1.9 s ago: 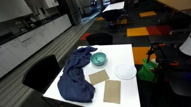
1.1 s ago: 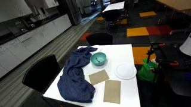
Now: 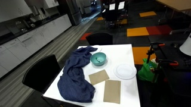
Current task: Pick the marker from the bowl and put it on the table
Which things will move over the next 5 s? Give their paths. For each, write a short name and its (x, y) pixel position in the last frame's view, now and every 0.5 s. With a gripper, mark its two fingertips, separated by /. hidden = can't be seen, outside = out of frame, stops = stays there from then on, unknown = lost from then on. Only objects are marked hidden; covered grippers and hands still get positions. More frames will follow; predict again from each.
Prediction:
gripper: (115, 11)/(107, 13) (103, 20)/(94, 22) (101, 30)/(92, 32) (103, 38)/(95, 41) (104, 44)/(97, 48) (105, 45)/(98, 49) (104, 46)/(97, 50) (102, 51)/(96, 54) (102, 53)/(97, 56) (102, 54)/(97, 57) (101, 56)/(96, 59)

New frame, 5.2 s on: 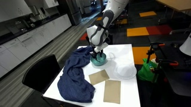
green and white marker: (98, 60) (98, 60) (98, 60) (98, 58) (97, 54) (99, 49) (105, 51) (108, 53) (109, 54) (110, 56) (112, 57)
gripper: (101, 57)/(96, 60) (101, 59)/(97, 61) (99, 60)/(98, 61) (97, 58)/(96, 59) (96, 53)/(95, 53) (99, 48)/(97, 48) (106, 49)/(104, 50) (109, 52)/(107, 53) (110, 53)/(108, 53) (112, 54)/(110, 54) (113, 57)/(112, 56)

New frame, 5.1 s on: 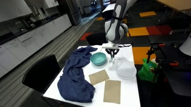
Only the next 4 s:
green and white marker: (112, 58) (114, 60) (114, 61) (114, 61) (114, 61) (115, 61) stops
gripper: (114, 57)/(112, 57) (115, 59)/(114, 58) (116, 60)/(115, 60) (118, 61)/(112, 60) (118, 59)/(109, 59) (118, 56)/(109, 55) (116, 47)/(107, 48) (118, 36)/(110, 40) (120, 33)/(112, 38)

